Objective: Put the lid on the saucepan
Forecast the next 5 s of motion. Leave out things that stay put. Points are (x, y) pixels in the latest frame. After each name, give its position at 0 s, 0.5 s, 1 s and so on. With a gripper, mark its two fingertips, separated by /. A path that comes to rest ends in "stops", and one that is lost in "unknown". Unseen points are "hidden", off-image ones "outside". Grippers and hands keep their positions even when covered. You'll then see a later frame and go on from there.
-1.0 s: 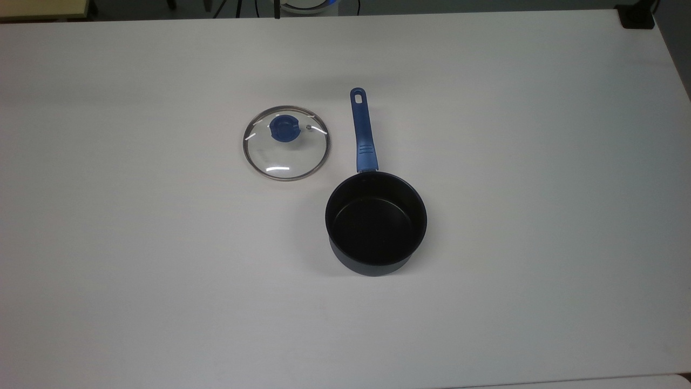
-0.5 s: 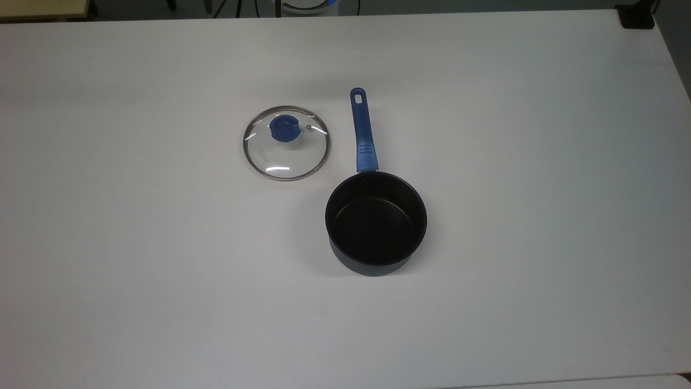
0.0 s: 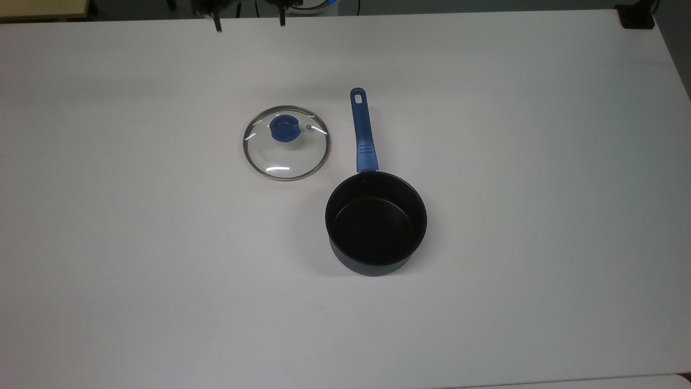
glass lid with blue knob: (286, 142) (286, 142) (286, 142) (286, 142) (282, 139) (292, 163) (375, 200) (382, 208) (384, 212) stops
gripper: (222, 28)/(280, 24) (247, 106)/(293, 97) (258, 133)/(302, 124) (269, 139)/(306, 132) (268, 138)/(297, 133) (265, 152)/(300, 150) (359, 188)/(395, 187) (367, 198)/(401, 197) (358, 204)/(411, 202) (306, 150)/(363, 154) (229, 40)/(290, 44)

